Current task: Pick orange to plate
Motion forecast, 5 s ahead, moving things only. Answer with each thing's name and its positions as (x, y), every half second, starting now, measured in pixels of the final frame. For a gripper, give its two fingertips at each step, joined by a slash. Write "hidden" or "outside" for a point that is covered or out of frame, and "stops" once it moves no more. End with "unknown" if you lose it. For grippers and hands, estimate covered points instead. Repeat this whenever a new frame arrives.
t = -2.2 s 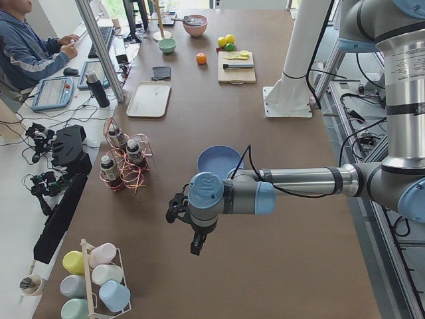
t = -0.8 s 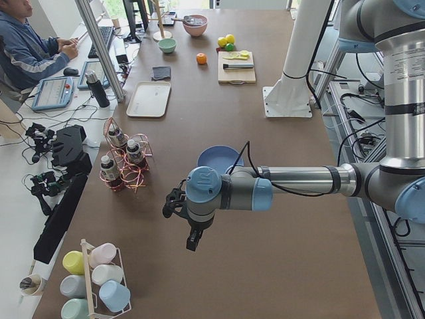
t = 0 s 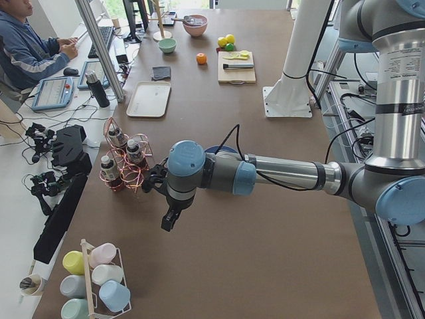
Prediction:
blue plate: (220, 163) (220, 163) (220, 163) (220, 163) (220, 163) (220, 163) (220, 162) (219, 161) (208, 138) (198, 115) (203, 106)
robot's left gripper: (171, 227)/(184, 204) (163, 218)/(178, 197) (177, 203)/(186, 182) (199, 195)/(203, 176) (209, 189)/(212, 172) (212, 188)/(214, 174) (212, 187)/(214, 179) (213, 182)/(213, 181) (205, 160)/(205, 159) (192, 125)/(192, 124) (202, 109)/(202, 109)
robot's right gripper: (214, 4)/outside (208, 2)/outside (204, 10)/(203, 5) (201, 24)/(202, 19) (200, 28)/(201, 23) stops

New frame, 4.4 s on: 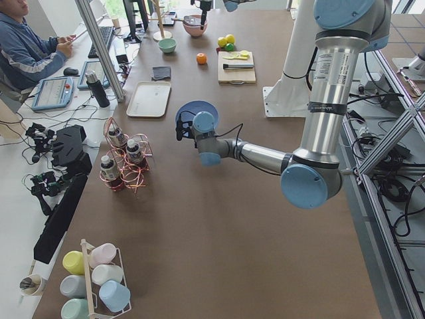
blue plate: (197, 116) (202, 108) (207, 99) stops
orange: (201, 58) (201, 58) (201, 58) (201, 58) (201, 58) (201, 58) (201, 58) (201, 58) (201, 62) (201, 68) (206, 80)
robot's left gripper: (193, 132)/(193, 131) (200, 110)/(200, 109) (207, 108)/(207, 108) (204, 115)/(204, 108) (186, 135)/(189, 120) (175, 187)/(183, 168) (183, 212)/(189, 191) (186, 216)/(193, 194) (189, 217)/(194, 194) stops
robot's right gripper: (200, 29)/(201, 23) (199, 29)/(200, 23) (199, 29)/(200, 23) (199, 30)/(200, 24) (194, 36)/(195, 30) (192, 48)/(194, 41) (194, 58)/(195, 51) (197, 63)/(198, 55) (199, 64)/(200, 57) (198, 71)/(199, 65) (201, 87)/(204, 80)

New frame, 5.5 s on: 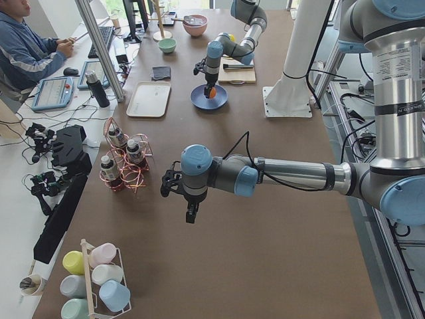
robot's left gripper: (192, 219)/(197, 196) (192, 219)/(198, 197) (200, 227)/(204, 204) (204, 230)/(207, 207) (204, 231)/(207, 208) (204, 231)/(207, 208) (206, 233)/(208, 210) (204, 236)/(206, 212) stops
robot's right gripper: (206, 98)/(210, 91) (206, 100)/(210, 92) (193, 87)/(198, 79) (181, 48)/(184, 40) (193, 17)/(191, 10) (208, 3)/outside (214, 2)/outside stops

